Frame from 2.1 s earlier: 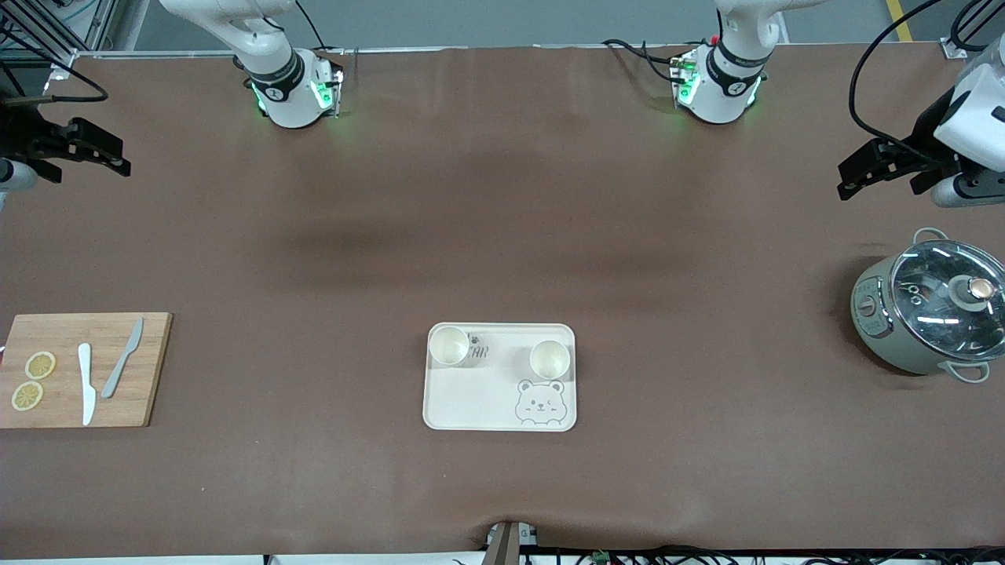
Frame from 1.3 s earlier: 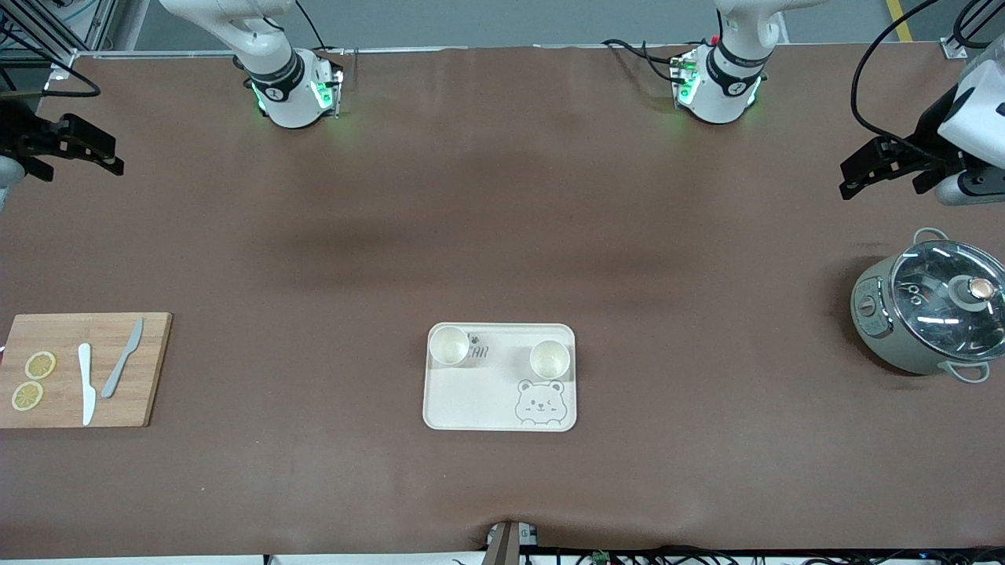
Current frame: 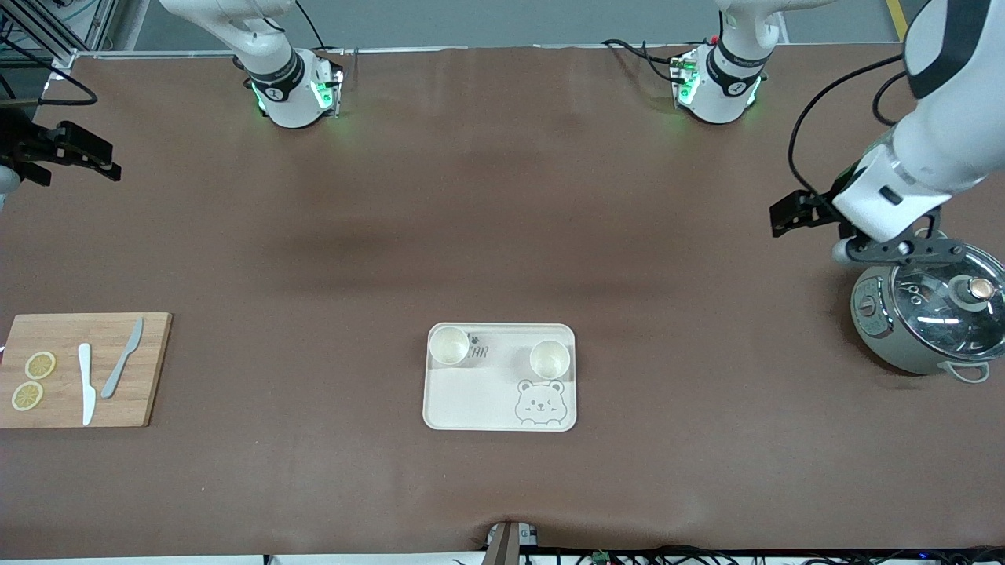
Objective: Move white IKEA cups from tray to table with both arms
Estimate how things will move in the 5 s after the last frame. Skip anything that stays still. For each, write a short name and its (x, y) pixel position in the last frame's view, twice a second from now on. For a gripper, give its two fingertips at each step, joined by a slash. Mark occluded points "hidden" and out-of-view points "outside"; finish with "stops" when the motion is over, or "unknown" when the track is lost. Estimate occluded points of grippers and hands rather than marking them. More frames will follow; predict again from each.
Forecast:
white cup: (550, 359) (550, 359) (550, 359) (550, 359) (550, 359) (552, 359) (569, 365) (604, 377) (699, 357) (748, 326) (732, 319)
robot's left gripper: (776, 233)/(837, 234) (694, 281)/(749, 286) (626, 310)/(675, 319) (571, 337)/(611, 341) (552, 356)/(587, 356) (558, 362)/(573, 362) (566, 370)/(567, 370) (617, 383)/(619, 383) (726, 361)/(727, 361) (762, 329)/(764, 329) (743, 321)/(745, 321)
robot's right gripper: (53, 180)/(118, 175) (53, 184)/(118, 179) (62, 193)/(125, 189) (78, 203)/(137, 199) (99, 206)/(155, 202) (157, 233)/(210, 231) (200, 257)/(251, 260) (270, 278)/(319, 286) (328, 300)/(376, 311) (361, 320)/(406, 332) (388, 332)/(432, 341)

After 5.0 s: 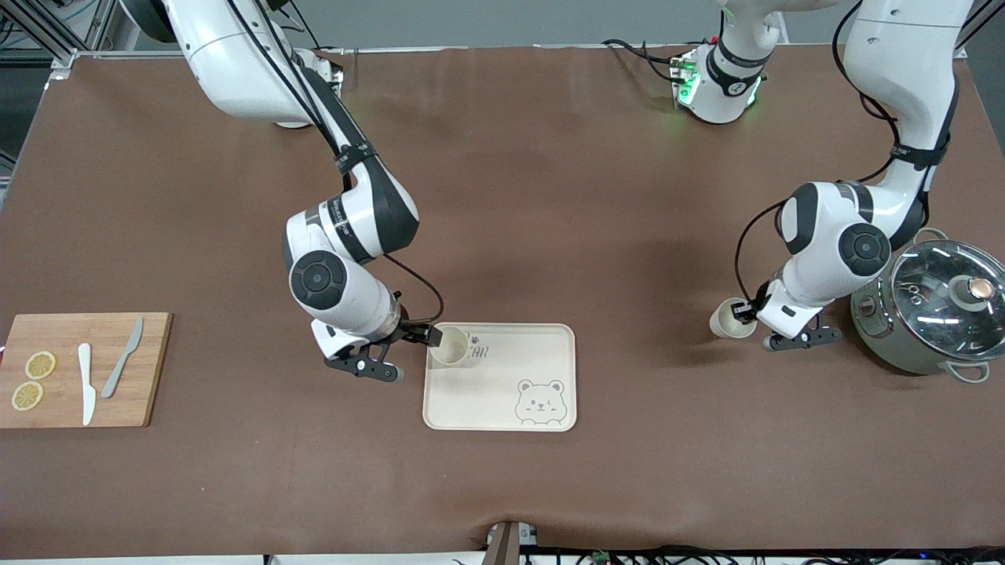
white cup: (451, 345) (451, 345) (451, 345) (447, 343) (443, 341) (410, 344) (343, 330) (269, 304) (236, 282) (232, 271) (239, 267)
robot's left gripper: (744, 321)/(745, 321) (738, 330)/(744, 329) (741, 338)/(777, 332) (792, 328)/(844, 321) (865, 292)/(929, 283) (856, 227)/(925, 221) (842, 188)/(910, 184) (843, 184)/(912, 181) (839, 184)/(906, 182) (837, 187)/(904, 186) (835, 192)/(902, 191)
robot's right gripper: (388, 331)/(431, 341) (408, 331)/(449, 339) (421, 335)/(448, 340) (434, 341)/(437, 342) (430, 340)/(431, 341) (396, 343)/(397, 344) (326, 329)/(328, 330) (250, 305)/(251, 305) (217, 283)/(218, 283) (217, 274)/(218, 273) (221, 271)/(222, 270)

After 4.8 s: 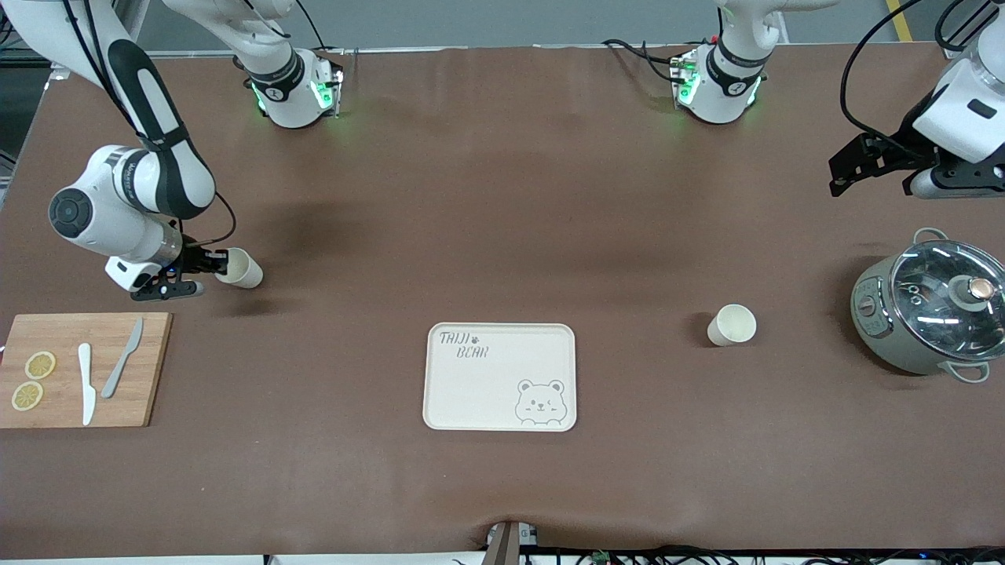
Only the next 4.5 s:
robot's right gripper: (221, 271)/(222, 271) (217, 270)/(226, 268) (201, 266)/(237, 261) (167, 266)/(208, 259) (90, 279)/(141, 268) (35, 289)/(97, 275) (0, 243)/(68, 233) (7, 185)/(71, 180) (33, 178)/(93, 176) (21, 179)/(87, 178)

